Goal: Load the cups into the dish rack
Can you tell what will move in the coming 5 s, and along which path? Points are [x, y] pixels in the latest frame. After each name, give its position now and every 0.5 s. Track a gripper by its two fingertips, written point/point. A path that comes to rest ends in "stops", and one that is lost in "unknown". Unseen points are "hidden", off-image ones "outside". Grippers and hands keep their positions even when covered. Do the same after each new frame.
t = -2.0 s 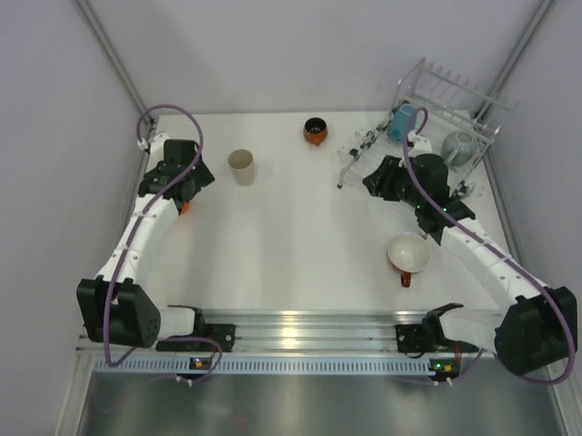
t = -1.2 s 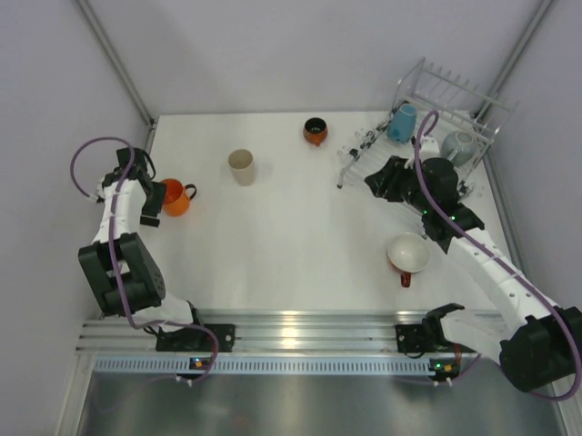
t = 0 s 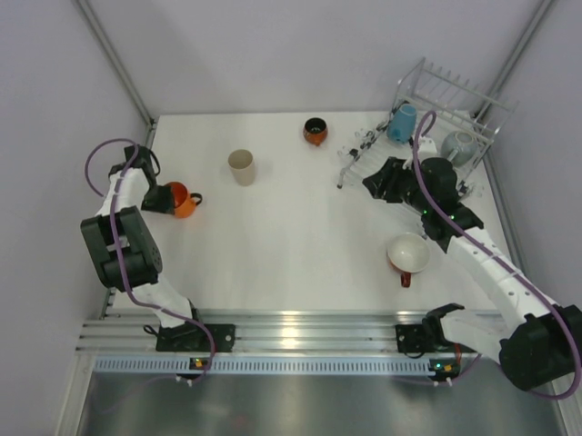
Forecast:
orange mug with black handle: [182, 200] [191, 165] [218, 160] [260, 168] [274, 176] [280, 180] [289, 180] [303, 177] [349, 166] [396, 154] hidden
robot's left gripper: [172, 212]/[173, 212] [182, 178]/[182, 177] [207, 168]/[207, 167] [248, 169]/[249, 169] [264, 176]/[264, 176] [271, 180]/[271, 180] [270, 179]/[273, 181] [267, 182]/[276, 185] [241, 192]/[262, 187] [225, 200]/[251, 196] [223, 200]/[249, 196]
robot's right gripper: [364, 180]/[377, 181] [332, 190]/[343, 190] [299, 204]/[305, 202] [287, 206]/[289, 202] [283, 208]/[282, 203] [277, 210]/[277, 209] [278, 212]/[277, 211] [296, 202]/[296, 202] [342, 185]/[344, 186] [388, 173]/[391, 174] [397, 155]/[399, 157]

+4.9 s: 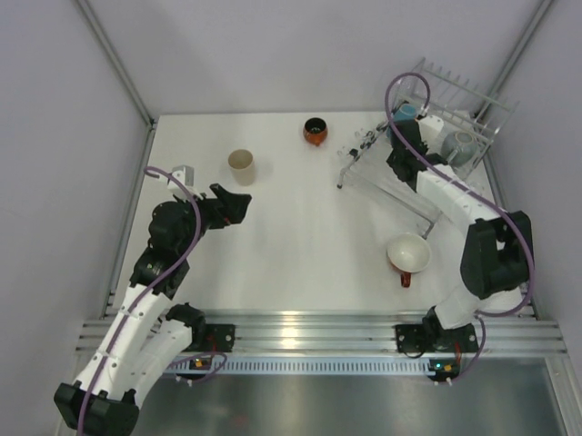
robot's left gripper: [223, 199]/[249, 195] [223, 202]/[249, 198] [223, 203]/[250, 198] [223, 203]/[250, 198] [223, 203]/[250, 198] [223, 203]/[250, 199] [224, 203]/[250, 199] [223, 200]/[249, 196] [242, 200]/[266, 197] [265, 209]/[289, 208] [258, 207]/[284, 205]
robot's right gripper: [400, 158]/[403, 160] [388, 154]/[390, 155] [385, 156]/[387, 158] [382, 157]/[385, 159] [380, 159]/[385, 161] [380, 156]/[386, 160] [376, 153]/[385, 159] [376, 150]/[386, 156] [387, 158]/[397, 163] [378, 186]/[388, 189] [383, 218]/[394, 220]

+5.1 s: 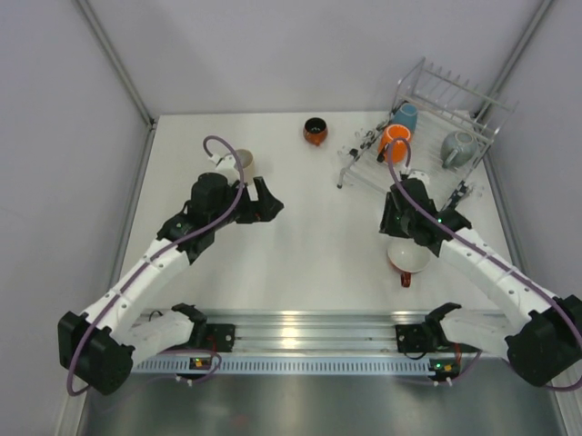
dark red mug with white inside: [407, 255] [407, 255] [399, 252] [354, 234] [306, 214] [283, 212] [280, 213] [279, 213] [280, 213] [281, 209] [276, 192]
robot's left gripper: [255, 206]/[282, 205] [253, 205]/[279, 204] [248, 206]/[275, 204] [235, 210]/[259, 202] [223, 215]/[247, 205] [215, 220]/[239, 207] [228, 217]/[252, 209] [253, 205]/[280, 201] [260, 214]/[277, 211] [265, 218]/[267, 218] [267, 194]/[269, 193]
robot's right gripper: [383, 224]/[394, 226] [388, 231]/[398, 233] [385, 244]/[385, 244] [333, 231]/[333, 231] [289, 207]/[289, 207] [270, 200]/[273, 200] [278, 198]/[282, 198] [343, 182]/[346, 183] [355, 185]/[358, 186] [332, 196]/[344, 196] [312, 214]/[320, 212]

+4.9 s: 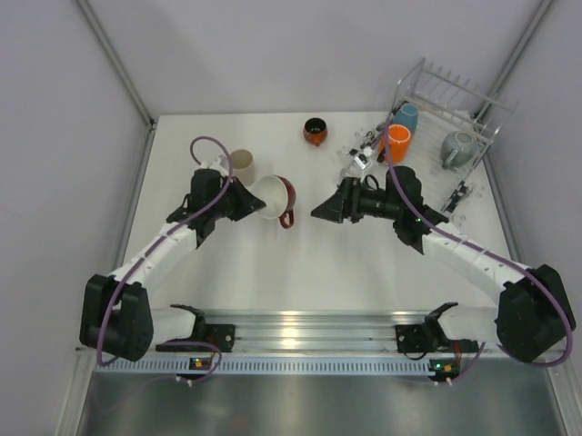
dark red mug with white inside: [273, 198] [285, 175] [285, 183] [284, 187] [298, 183] [341, 167] [394, 164] [422, 165] stops
robot's left gripper: [263, 205]/[265, 204] [276, 177]/[277, 177] [281, 184]/[281, 184] [278, 185]/[279, 185] [274, 191]/[281, 193] [259, 198]/[275, 196] [249, 199]/[269, 198] [245, 201]/[266, 200] stops
robot's right gripper: [312, 211]/[323, 210] [299, 220]/[303, 218] [285, 214]/[284, 214] [280, 218]/[279, 218] [288, 211]/[288, 212] [330, 191]/[331, 192] [401, 182]/[405, 184] [415, 188]/[419, 189] [416, 185]/[420, 187] [413, 186]/[417, 187] [415, 177]/[421, 180]

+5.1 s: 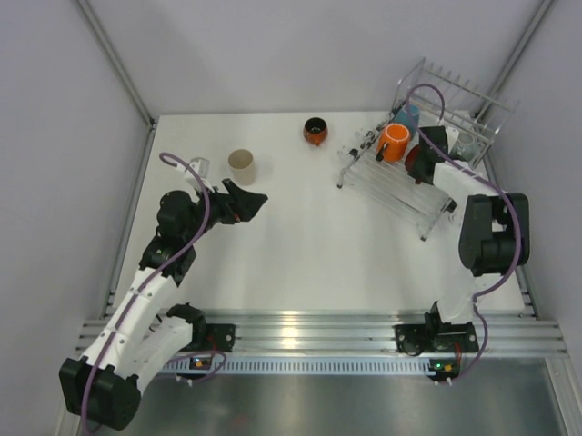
beige tumbler: [242, 167] [242, 167] [242, 167] [242, 167] [242, 167] [250, 171] [275, 170] [294, 167] [313, 170] [322, 175] [331, 181]
robot's left gripper: [244, 197]/[265, 196] [244, 197]/[265, 195] [231, 177]/[255, 167] [217, 177]/[242, 168] [221, 174]/[241, 166] [235, 176]/[236, 176] [263, 167]/[264, 167] [279, 159]/[279, 159] [302, 169]/[302, 169] [310, 172]/[310, 172] [320, 179]/[320, 179]
robot's right gripper: [417, 175]/[424, 177] [423, 174]/[430, 177] [426, 162]/[435, 165] [401, 164]/[409, 166] [398, 165]/[405, 167] [394, 166]/[404, 169] [368, 169]/[383, 170] [365, 171]/[365, 168] [357, 173]/[352, 177] [344, 189]/[339, 179] [333, 200]/[333, 180]

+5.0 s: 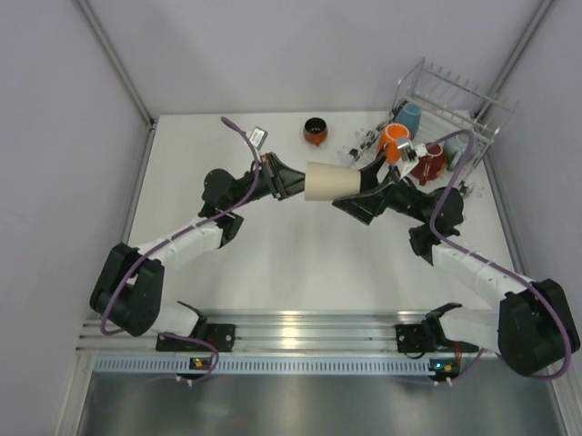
beige tumbler: [332, 182] [332, 184] [331, 186] [339, 182] [386, 159] [425, 164] [429, 183] [424, 196] stops
robot's left gripper: [320, 179]/[320, 179] [322, 181]/[322, 181] [321, 184]/[321, 184] [306, 183]/[315, 176] [261, 199]/[285, 190] [244, 202]/[271, 196] [244, 202]/[271, 197] [246, 204]/[273, 199] [246, 204]/[273, 199] [247, 205]/[274, 200] [243, 202]/[270, 197]
robot's right gripper: [333, 200]/[333, 180] [334, 198]/[333, 179] [333, 194]/[333, 180] [332, 182]/[339, 173] [379, 158]/[399, 163] [416, 161]/[440, 165] [415, 182]/[438, 186] [412, 195]/[434, 199] [412, 195]/[438, 200] [414, 189]/[445, 196] [415, 162]/[447, 169]

